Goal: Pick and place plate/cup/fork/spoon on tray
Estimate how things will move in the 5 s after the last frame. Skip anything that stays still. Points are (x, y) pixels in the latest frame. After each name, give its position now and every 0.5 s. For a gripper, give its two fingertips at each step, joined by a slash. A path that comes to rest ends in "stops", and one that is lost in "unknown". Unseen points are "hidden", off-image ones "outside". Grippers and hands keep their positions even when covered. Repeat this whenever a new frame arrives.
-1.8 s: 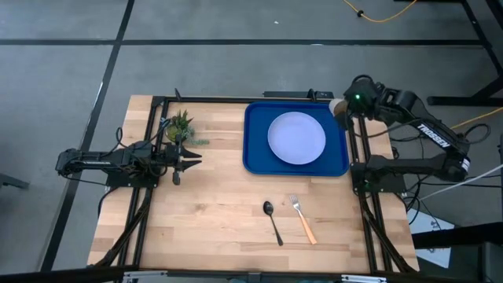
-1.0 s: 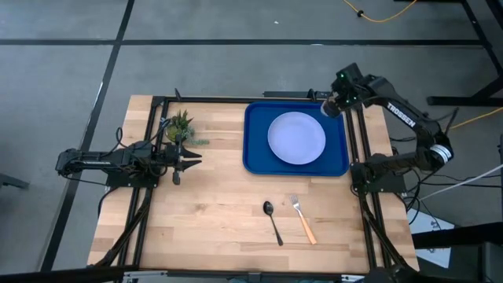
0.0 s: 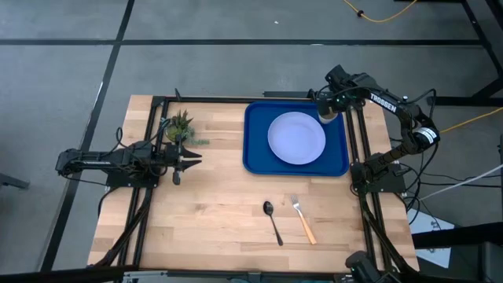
robot's right gripper: (335, 111)/(335, 111) (334, 113)/(334, 113) (334, 112)/(335, 112) (335, 112)/(336, 112) (335, 112)/(336, 111) (334, 111)/(335, 111) (332, 112)/(333, 111) (333, 115)/(334, 114) (331, 114)/(334, 113) (332, 104)/(336, 103) (316, 126)/(319, 125)

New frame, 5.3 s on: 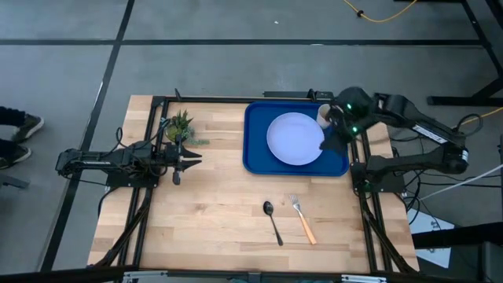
robot's right gripper: (320, 149)/(320, 146) (309, 160)/(308, 157) (300, 195)/(300, 191) (304, 197)/(306, 192) (302, 200)/(305, 196) (303, 214)/(306, 211) (299, 223)/(303, 221) (301, 222)/(304, 220) (302, 220)/(303, 219) (293, 187)/(294, 185) (280, 135)/(282, 134)

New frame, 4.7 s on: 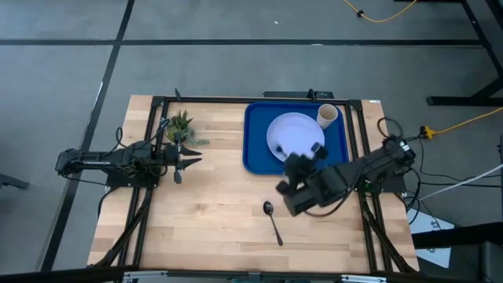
fork with wooden handle: hidden hidden (260, 132) (255, 137) (252, 141) stops
robot's right gripper: (289, 160)/(291, 158) (266, 132)/(268, 130) (256, 133)/(258, 132) (250, 139)/(252, 139) (248, 143)/(251, 142) (247, 144)/(251, 144) (249, 144)/(252, 144) (250, 143)/(255, 143) (246, 137)/(251, 136) (262, 188)/(266, 184) (266, 220)/(270, 218)

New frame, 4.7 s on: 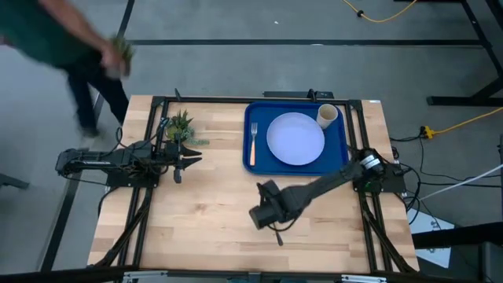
black spoon: (273, 221) (274, 220) (275, 220) (271, 201) (265, 170) (259, 145) stops
robot's right gripper: (267, 205)/(272, 202) (269, 222)/(273, 220) (271, 219)/(276, 217) (272, 212)/(272, 212) (261, 183)/(261, 183) (257, 139)/(257, 139) (258, 143)/(259, 143) (259, 141)/(260, 141) (259, 141)/(261, 141) (258, 140)/(260, 140) (244, 139)/(246, 137)

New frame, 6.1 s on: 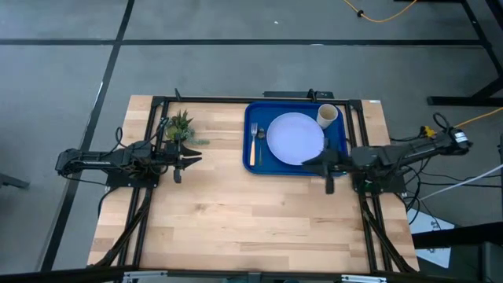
robot's right gripper: (301, 167)/(301, 164) (318, 168)/(317, 165) (319, 169)/(318, 165) (318, 181)/(317, 177) stops

